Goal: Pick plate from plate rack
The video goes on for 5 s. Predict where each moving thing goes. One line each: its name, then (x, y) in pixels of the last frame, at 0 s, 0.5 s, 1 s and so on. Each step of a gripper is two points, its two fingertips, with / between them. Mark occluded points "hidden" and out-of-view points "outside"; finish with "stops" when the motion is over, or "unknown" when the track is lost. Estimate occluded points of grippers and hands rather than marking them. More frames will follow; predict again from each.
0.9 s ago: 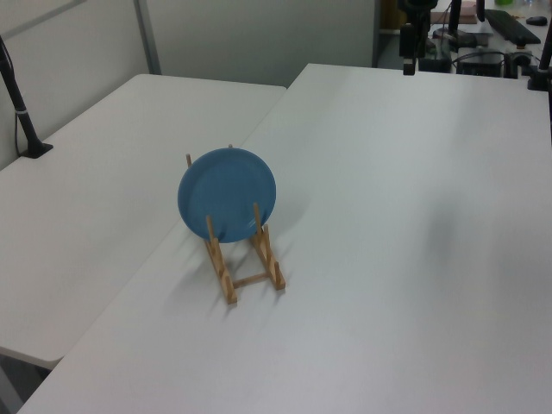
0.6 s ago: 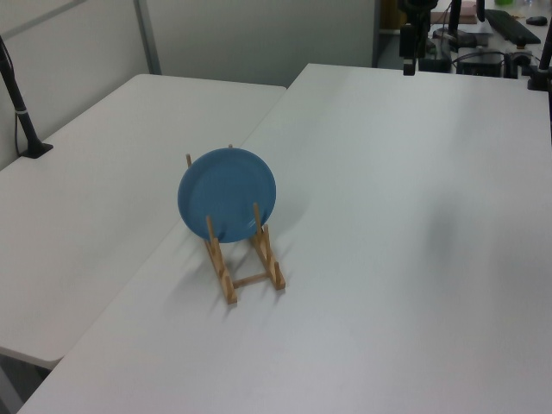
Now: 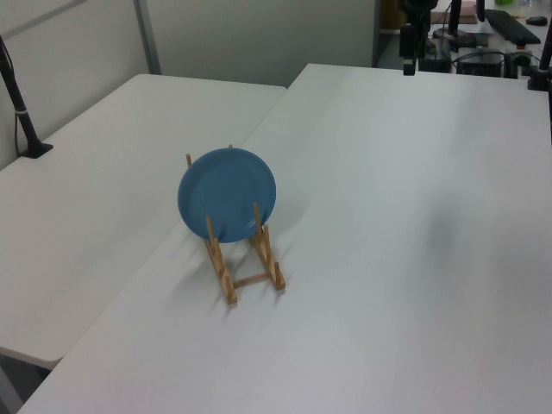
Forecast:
gripper: (419, 58)/(409, 75) (417, 58)/(407, 75) (405, 53)/(395, 69) (370, 65)/(354, 81) (338, 76)/(317, 92) (309, 102)/(285, 123) (290, 133)/(266, 157) (276, 156)/(256, 174) (270, 159)/(255, 173) (264, 160)/(256, 169) (260, 161)/(258, 163)

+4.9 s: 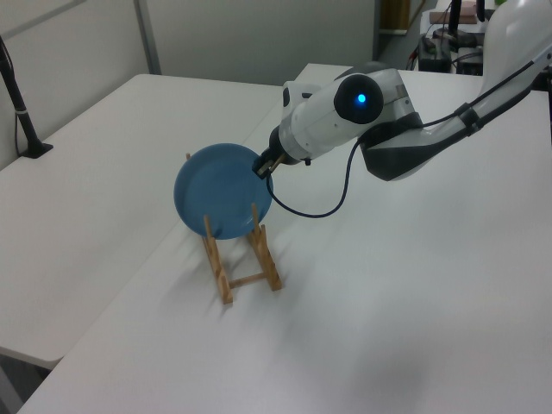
blue plate: (223, 191) (222, 188) (217, 164) (219, 124) (244, 109) (297, 122) (379, 153) (430, 184) (434, 205) (430, 209) (430, 210)
gripper: (260, 161)/(258, 164) (258, 158)/(257, 160) (257, 141)/(255, 143) (261, 95)/(259, 97) (280, 80)/(278, 81) (324, 97)/(323, 98) (384, 119)/(384, 120) (409, 163)/(410, 163) (404, 192)/(406, 193) (393, 178)/(400, 185) (381, 122)/(385, 140)

